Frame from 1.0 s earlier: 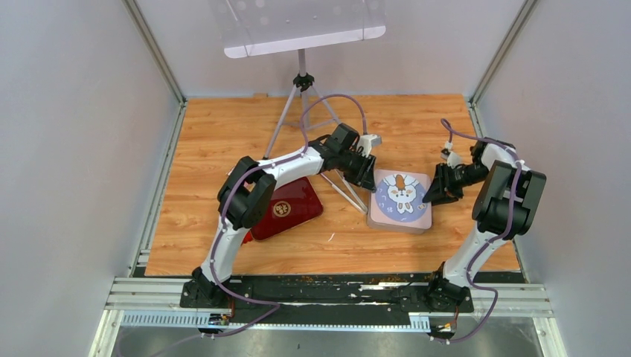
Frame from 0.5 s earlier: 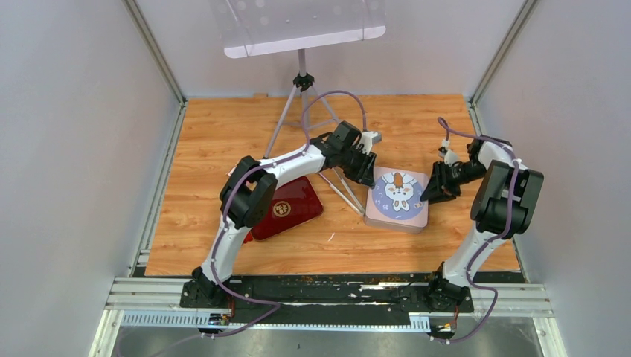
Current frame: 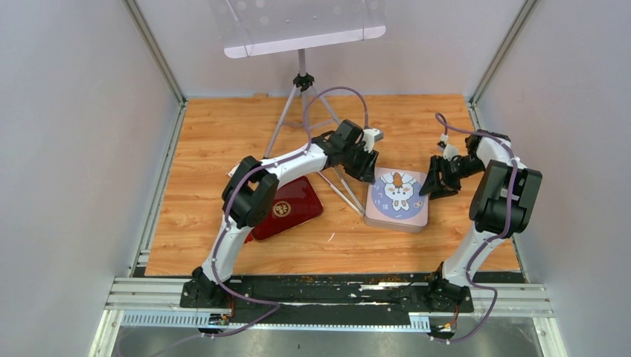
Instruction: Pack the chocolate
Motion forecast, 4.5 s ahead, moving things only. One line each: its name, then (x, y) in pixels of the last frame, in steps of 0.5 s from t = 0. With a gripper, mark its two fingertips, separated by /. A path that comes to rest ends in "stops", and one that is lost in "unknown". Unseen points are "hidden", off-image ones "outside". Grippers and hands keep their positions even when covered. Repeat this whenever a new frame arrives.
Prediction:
robot's left gripper: (368, 178)/(375, 183) (372, 172)/(378, 176) (375, 170)/(376, 171) (367, 162)/(371, 165) (377, 173)/(377, 173) (376, 168)/(376, 168) (376, 179)/(376, 179) (366, 173)/(367, 174) (316, 171)/(327, 194) (248, 165)/(272, 176)
robot's right gripper: (420, 194)/(429, 197) (419, 184)/(425, 187) (419, 188)/(424, 193) (431, 172)/(439, 176) (418, 181)/(419, 182) (422, 175)/(423, 175) (413, 216)/(414, 216) (424, 180)/(429, 179) (416, 160)/(437, 151) (408, 147)/(433, 136)

